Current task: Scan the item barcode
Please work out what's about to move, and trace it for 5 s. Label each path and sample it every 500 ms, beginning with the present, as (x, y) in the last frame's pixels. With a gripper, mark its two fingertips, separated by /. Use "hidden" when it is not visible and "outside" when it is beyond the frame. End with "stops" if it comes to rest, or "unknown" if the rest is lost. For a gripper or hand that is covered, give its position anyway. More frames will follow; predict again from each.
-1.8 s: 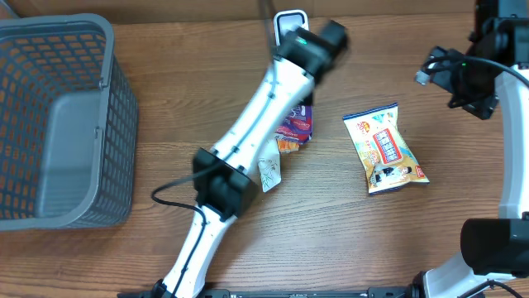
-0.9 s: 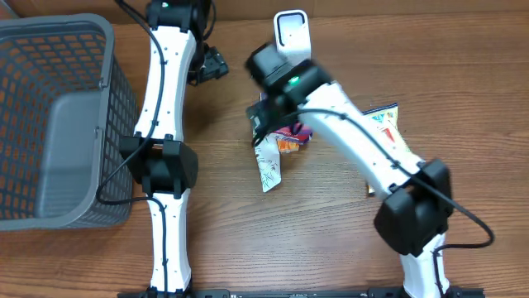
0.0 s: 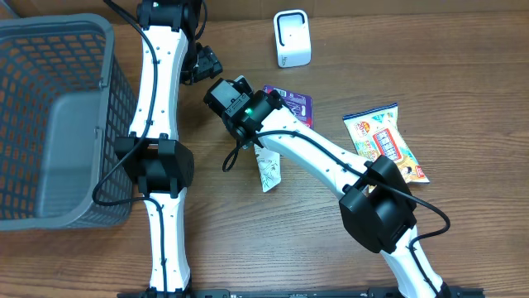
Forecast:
purple and pink soft pack: (287, 113) (290, 110) (305, 104) (323, 110) (348, 132) (358, 137) (369, 143) (372, 142) (344, 52) (314, 34) (291, 21)
robot's right gripper: (251, 130)/(279, 108) (271, 120)/(280, 113) (285, 108)/(286, 108) (331, 82)/(331, 82) (359, 115)/(363, 118) (391, 103)/(423, 112) (370, 133)/(406, 141) (382, 145)/(382, 145) (358, 66)/(358, 66) (296, 34)/(296, 34) (301, 35)/(301, 35)

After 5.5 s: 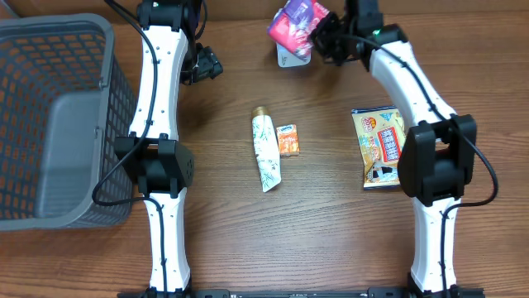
purple and pink soft pack: (297, 26) (469, 32) (527, 81) hidden hidden hidden hidden hidden hidden hidden hidden
yellow snack bag: (387, 147) (387, 147) (387, 147) (387, 147) (387, 147) (386, 147) (381, 146) (376, 144) (361, 153) (350, 154) (349, 154)
robot's left gripper: (173, 96)/(208, 78) (173, 96)/(208, 78) (173, 96)/(208, 78) (173, 96)/(208, 78) (173, 96)/(208, 78) (173, 96)/(208, 78) (173, 96)/(208, 78) (173, 96)/(208, 78) (173, 96)/(208, 78) (177, 89)/(211, 71) (273, 120)/(310, 108)
robot's right gripper: (313, 39)/(313, 39) (511, 57)/(511, 57) outside outside outside (442, 63)/(466, 87) (381, 123)/(414, 133) (393, 142)/(393, 142) (381, 146)/(381, 146) (374, 123)/(385, 126) (379, 116)/(404, 126)

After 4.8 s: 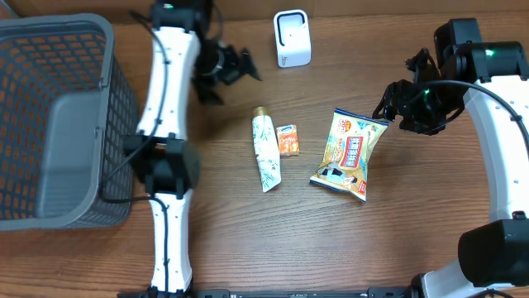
yellow snack bag: (349, 154) (349, 154) (345, 153) (403, 149) (382, 130) (353, 111) (343, 110) (361, 119) (386, 131) (398, 140) (391, 144)
robot's left gripper: (227, 102)/(260, 80) (328, 154)/(368, 163) (336, 165)/(353, 171) (396, 166)/(396, 166) (385, 139)/(385, 139) (339, 127)/(339, 127) (339, 130)/(339, 130) (341, 135)/(341, 135) (342, 141)/(352, 133) (296, 112)/(316, 107) (267, 111)/(300, 106)
robot's right gripper: (374, 118)/(398, 126) (438, 106)/(477, 131) (458, 104)/(495, 132) (458, 103)/(495, 131) (458, 103)/(495, 131) (446, 97)/(481, 124) (370, 77)/(402, 91) (331, 98)/(358, 111) (374, 110)/(376, 111) (420, 120)/(421, 120) (357, 136)/(375, 139)

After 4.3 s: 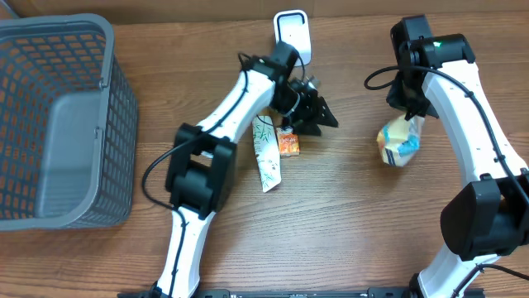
yellow snack bag: (401, 138) (394, 142) (386, 147) (383, 151) (386, 160) (387, 161) (376, 156) (362, 147) (359, 144) (360, 148) (358, 151)
robot's left gripper: (322, 131)/(334, 124) (271, 109)/(301, 104) (276, 117)/(294, 114) (358, 125)/(358, 125) (349, 161)/(349, 161) (311, 104)/(311, 104) (316, 111)/(316, 111) (315, 113)/(315, 113) (338, 124)/(339, 124) (340, 128)/(341, 128) (303, 101)/(303, 101)
robot's right gripper: (415, 111)/(417, 111) (391, 133)/(403, 136) (352, 102)/(394, 111) (428, 96)/(430, 98) (433, 96)/(438, 98) (404, 156)/(404, 156) (375, 175)/(376, 176) (346, 149)/(355, 153) (378, 153)/(379, 153) (362, 178)/(365, 179) (367, 167)/(375, 169)

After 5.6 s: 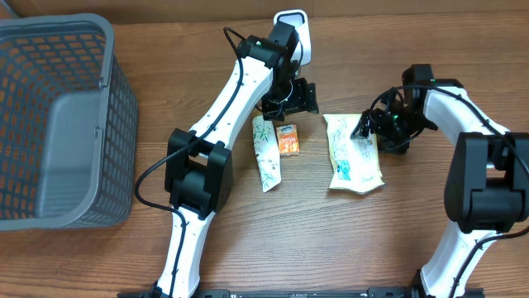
yellow snack bag: (354, 153) (341, 150) (328, 146) (322, 142) (322, 140) (322, 140) (322, 140) (322, 140) (323, 140) (318, 139) (311, 139)
robot's left gripper: (286, 118)/(314, 111) (287, 126)/(310, 121) (288, 125)/(310, 121) (281, 128)/(300, 124) (264, 125)/(281, 121) (218, 121)/(252, 106) stops
robot's right gripper: (351, 139)/(374, 149) (378, 138)/(378, 138) (377, 122)/(377, 122) (322, 116)/(324, 117) (327, 113)/(350, 117) (299, 123)/(337, 117) (301, 131)/(332, 124) (296, 139)/(323, 129) (305, 142)/(326, 135) (317, 137)/(317, 137) (296, 126)/(296, 126)

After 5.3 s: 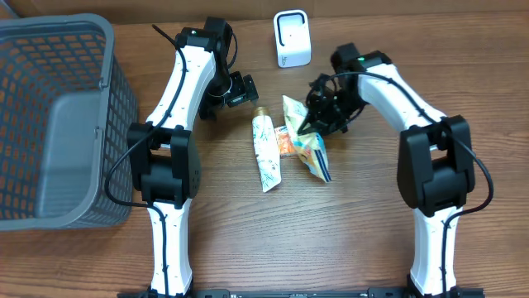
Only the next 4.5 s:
yellow snack bag: (307, 138) (336, 124) (308, 128) (287, 136) (297, 142) (311, 140) (326, 138) stops
robot's right gripper: (302, 134)/(302, 134) (347, 118)/(347, 118) (291, 115)/(291, 115) (280, 126)/(280, 126) (300, 138)/(307, 141) (338, 111)/(355, 113) (327, 139)/(327, 139) (331, 115)/(356, 116) (353, 93)/(392, 100) (349, 102)/(386, 111)

